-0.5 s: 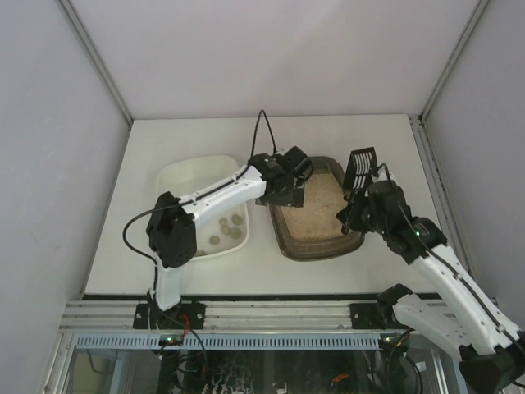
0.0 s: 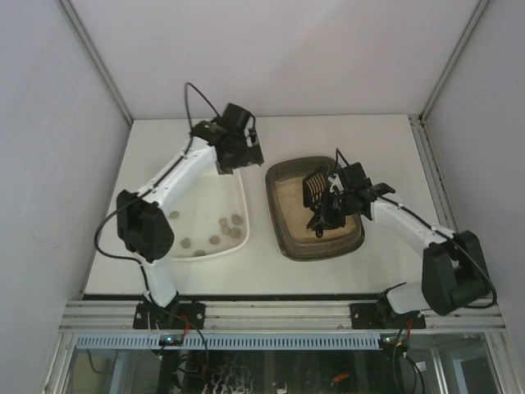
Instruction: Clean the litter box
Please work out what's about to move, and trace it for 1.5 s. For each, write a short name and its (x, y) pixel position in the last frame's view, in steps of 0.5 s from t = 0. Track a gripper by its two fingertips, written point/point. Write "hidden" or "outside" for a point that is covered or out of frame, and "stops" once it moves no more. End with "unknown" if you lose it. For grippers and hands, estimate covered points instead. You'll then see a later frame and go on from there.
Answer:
robot's left gripper: (235, 172)/(261, 165) (196, 173)/(220, 160) (192, 172)/(215, 158) (184, 175)/(209, 161)
robot's right gripper: (309, 227)/(311, 228) (301, 230)/(302, 230) (292, 222)/(311, 225) (294, 224)/(323, 223)

